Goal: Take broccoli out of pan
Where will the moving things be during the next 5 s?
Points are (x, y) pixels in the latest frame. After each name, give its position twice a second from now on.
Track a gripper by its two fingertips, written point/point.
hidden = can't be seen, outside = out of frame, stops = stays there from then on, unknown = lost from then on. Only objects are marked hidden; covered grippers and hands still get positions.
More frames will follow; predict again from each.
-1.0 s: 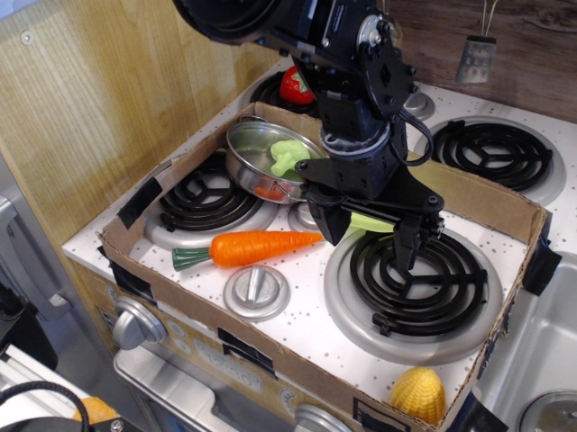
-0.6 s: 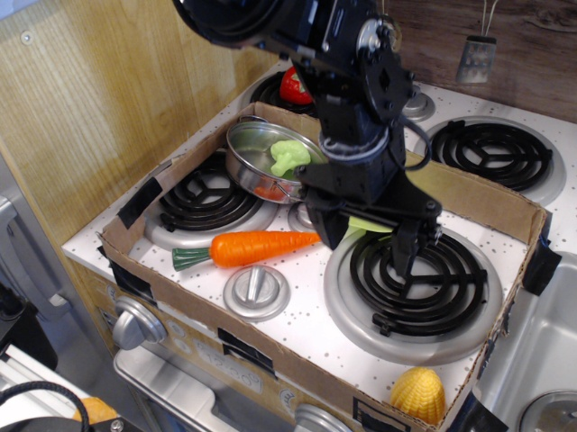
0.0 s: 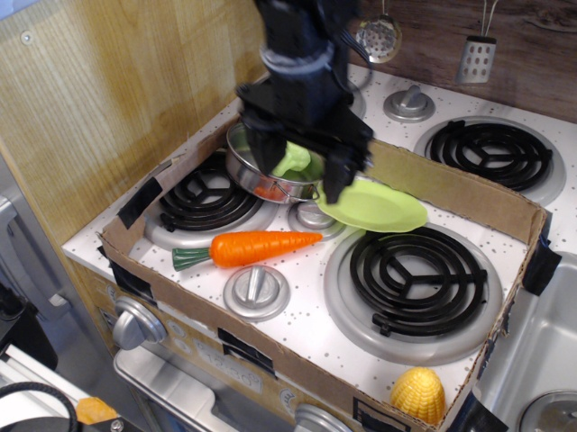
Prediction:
light green toy broccoli: (288, 157) (288, 157) (288, 157) (288, 157) (288, 157) (290, 161) (289, 164) (264, 122) (295, 122) (343, 213) (317, 271)
black robot gripper: (267, 174)/(331, 203) (241, 128)/(289, 158) (243, 115)/(287, 141) (253, 128)/(296, 151) (265, 144)/(308, 166) (272, 163)/(310, 179) (274, 167)/(303, 180) (247, 124)/(281, 144) (268, 121)/(319, 144) (310, 217)/(371, 240) (283, 278)/(345, 296)

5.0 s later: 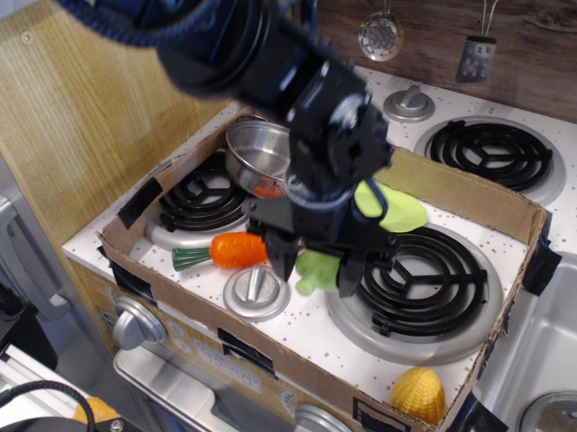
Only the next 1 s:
light green toy broccoli: (317, 271) (295, 281) (295, 293)
black robot gripper: (283, 278)/(345, 296) (265, 289)/(322, 304) (257, 285)/(323, 307)

